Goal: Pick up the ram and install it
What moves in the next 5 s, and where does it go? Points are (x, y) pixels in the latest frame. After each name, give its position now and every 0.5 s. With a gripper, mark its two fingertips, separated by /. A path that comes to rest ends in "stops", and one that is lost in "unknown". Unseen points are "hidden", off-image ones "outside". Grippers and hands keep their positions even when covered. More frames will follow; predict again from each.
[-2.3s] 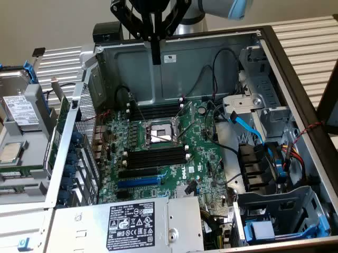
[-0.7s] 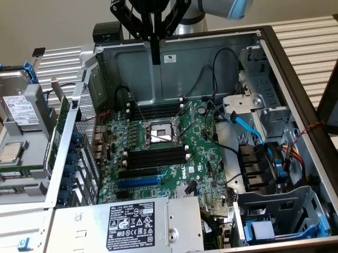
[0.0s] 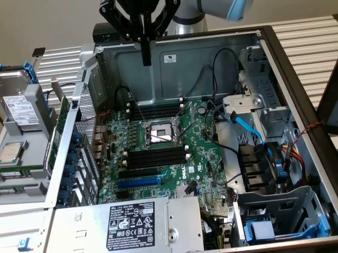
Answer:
black two-finger gripper: (146, 66)/(149, 65) (136, 67)/(138, 66) (124, 68)/(127, 68) (112, 70)/(115, 69) (101, 71)/(103, 71) (89, 73)/(92, 73) (77, 75)/(80, 74) (66, 77)/(69, 76) (55, 80)/(57, 79) (42, 82)/(45, 82) (29, 85)/(32, 85)

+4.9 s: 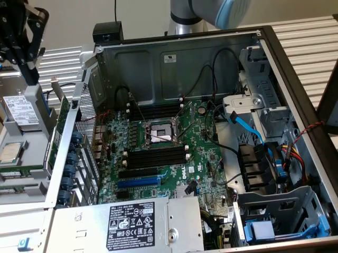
black two-finger gripper: (32, 85)/(34, 84) (18, 87)/(21, 87) (6, 90)/(8, 89) outside outside outside outside outside outside outside outside

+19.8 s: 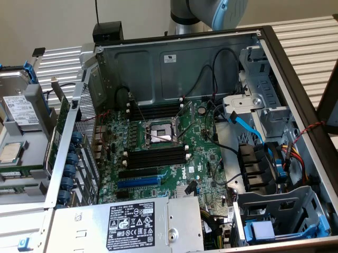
black two-finger gripper: outside outside outside outside outside outside outside (0, 170)/(5, 156) (1, 172)/(7, 159) (4, 177)/(9, 163) (5, 181)/(11, 166)

